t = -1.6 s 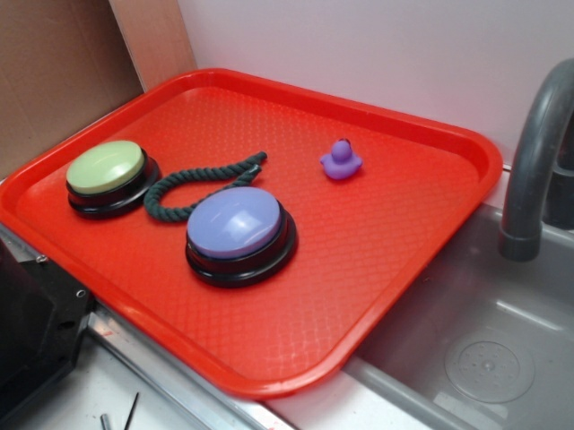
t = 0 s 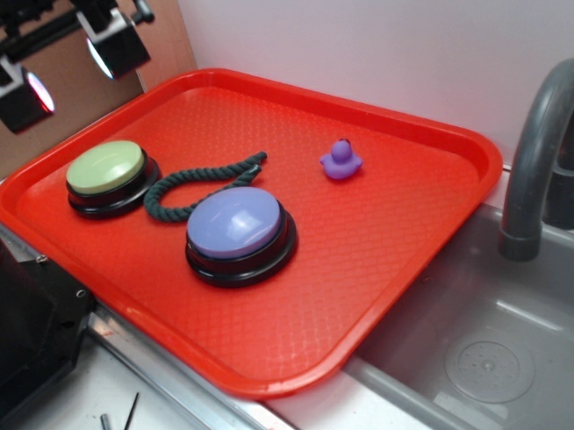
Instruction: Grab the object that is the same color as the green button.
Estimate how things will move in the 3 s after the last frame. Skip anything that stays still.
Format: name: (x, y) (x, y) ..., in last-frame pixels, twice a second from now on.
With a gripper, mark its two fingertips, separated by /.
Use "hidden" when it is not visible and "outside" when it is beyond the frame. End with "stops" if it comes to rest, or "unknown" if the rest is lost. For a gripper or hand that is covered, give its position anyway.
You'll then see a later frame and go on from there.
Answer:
dark green rope: (201, 186) (201, 185) (201, 184) (202, 184) (203, 185) (211, 151) (222, 98)
robot's right gripper: (56, 119)/(133, 75) (119, 180)/(183, 139) (144, 219)/(199, 181) (158, 234)/(209, 195) (163, 232)/(195, 207) (178, 192)/(198, 180) (186, 53)/(205, 45)

